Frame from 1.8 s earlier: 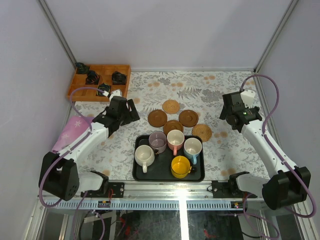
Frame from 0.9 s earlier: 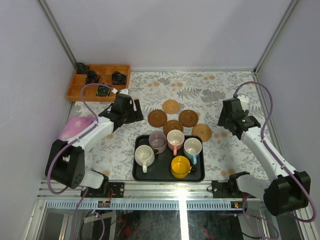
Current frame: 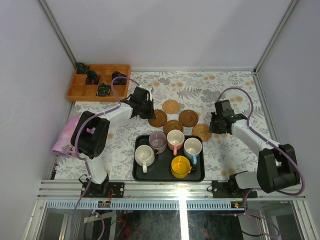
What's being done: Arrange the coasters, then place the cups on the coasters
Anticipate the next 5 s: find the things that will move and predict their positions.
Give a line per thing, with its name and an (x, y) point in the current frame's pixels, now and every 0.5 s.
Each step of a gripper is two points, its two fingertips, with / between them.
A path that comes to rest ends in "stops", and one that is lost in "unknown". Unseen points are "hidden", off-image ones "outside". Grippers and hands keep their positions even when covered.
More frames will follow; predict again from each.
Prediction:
dark wooden coaster: (158, 119) (157, 119) (147, 115) (142, 111) (141, 110) (141, 110) (141, 110) (141, 110) (141, 110) (138, 109) (136, 109)
dark wooden coaster: (173, 128) (173, 128) (173, 128) (173, 128) (173, 128) (173, 128) (173, 128) (173, 128) (170, 126) (163, 116) (155, 105)
dark wooden coaster: (189, 119) (188, 118) (186, 116) (186, 116) (186, 116) (186, 116) (186, 116) (186, 116) (187, 115) (190, 112) (192, 108)
light woven coaster: (202, 133) (202, 132) (203, 126) (208, 113) (210, 109) stops
robot's left gripper: (155, 117)/(155, 117) (156, 119)/(156, 119) (143, 113)/(144, 113) (138, 109)/(139, 109) (138, 108)/(139, 108) (155, 111)/(157, 111) (166, 119)/(168, 119) (169, 125)/(172, 125) (167, 121)/(170, 121) (154, 110)/(157, 109) (146, 100)/(149, 99)
robot's right gripper: (211, 131)/(211, 131) (207, 133)/(207, 133) (208, 125)/(208, 125) (214, 111)/(214, 111) (215, 106)/(215, 106) (195, 104)/(195, 104) (186, 112)/(186, 112) (186, 115)/(186, 115) (189, 114)/(189, 114) (194, 109)/(194, 109) (195, 107)/(195, 107)

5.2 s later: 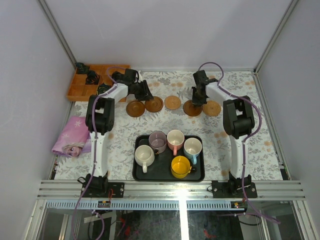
dark wooden coaster: (154, 104) (154, 105) (155, 105) (155, 105) (157, 107) (158, 108) stops
light woven coaster: (173, 103) (173, 103) (173, 103) (174, 104) (175, 106) (176, 108) stops
robot's left gripper: (147, 99)/(150, 97) (149, 100)/(152, 98) (157, 104)/(160, 103) (157, 104)/(160, 103) (159, 108)/(163, 107) (159, 108)/(163, 107) (159, 109)/(163, 108) (158, 104)/(163, 103) (153, 106)/(157, 105) (156, 111)/(157, 111) (155, 110)/(155, 109)
robot's right gripper: (195, 106)/(195, 106) (184, 88)/(184, 88) (174, 98)/(174, 98) (175, 103)/(175, 103) (177, 105)/(177, 105) (178, 107)/(178, 107) (178, 105)/(178, 105) (183, 90)/(183, 90) (191, 103)/(191, 103) stops

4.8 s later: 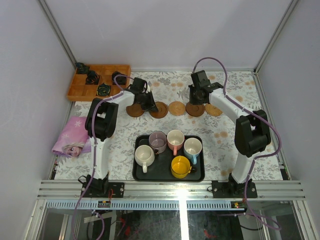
robot's left gripper: (156, 110)/(156, 110) (153, 109)/(153, 108) (152, 106)/(153, 106) (154, 104)/(156, 103) (153, 101)/(156, 100) (151, 103)/(154, 101) stops
robot's right gripper: (192, 103)/(192, 103) (192, 104)/(192, 104) (189, 106)/(189, 106) (183, 102)/(183, 102) (180, 106)/(180, 106) (176, 109)/(176, 109) (179, 106)/(179, 106) (185, 100)/(185, 100) (195, 105)/(195, 105) (195, 110)/(195, 110) (196, 111)/(196, 111)

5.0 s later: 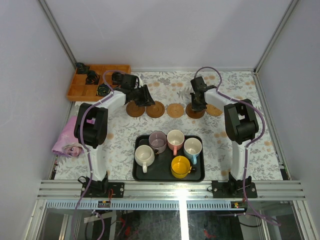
robot's left gripper: (150, 104)/(153, 103) (150, 104)/(153, 102) (149, 104)/(153, 102) (146, 102)/(150, 100) (145, 97)/(150, 96) (144, 98)/(149, 96) (143, 98)/(147, 96) (142, 98)/(147, 96) (143, 97)/(148, 96) (141, 98)/(146, 97) (137, 103)/(144, 103)
robot's right gripper: (196, 111)/(196, 111) (196, 110)/(196, 110) (203, 99)/(203, 99) (212, 105)/(212, 105) (215, 107)/(215, 107) (216, 107)/(216, 107) (217, 108)/(217, 108) (218, 109)/(218, 109) (217, 101)/(218, 101) (215, 102)/(227, 104) (206, 115)/(224, 116)

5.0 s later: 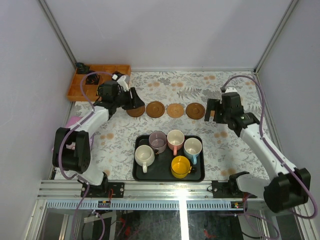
light blue mug: (193, 149) (193, 149) (193, 149) (193, 149) (193, 149) (193, 149) hidden hidden hidden hidden (222, 104)
robot's left gripper: (137, 104)/(144, 103) (135, 108)/(143, 107) (133, 108)/(141, 108) (133, 109)/(141, 108) (134, 110)/(142, 109) (134, 110)/(142, 110) (134, 110)/(142, 110) (134, 110)/(142, 110) (132, 109)/(141, 109) (134, 105)/(142, 104) (137, 98)/(145, 96)
robot's right gripper: (206, 115)/(223, 117) (201, 137)/(217, 136) (188, 151)/(204, 146) (184, 159)/(200, 154) (188, 154)/(204, 153) (193, 157)/(206, 158) (192, 159)/(202, 159) (194, 157)/(195, 157) (194, 146)/(196, 146) (218, 121)/(220, 121) (222, 115)/(224, 116)

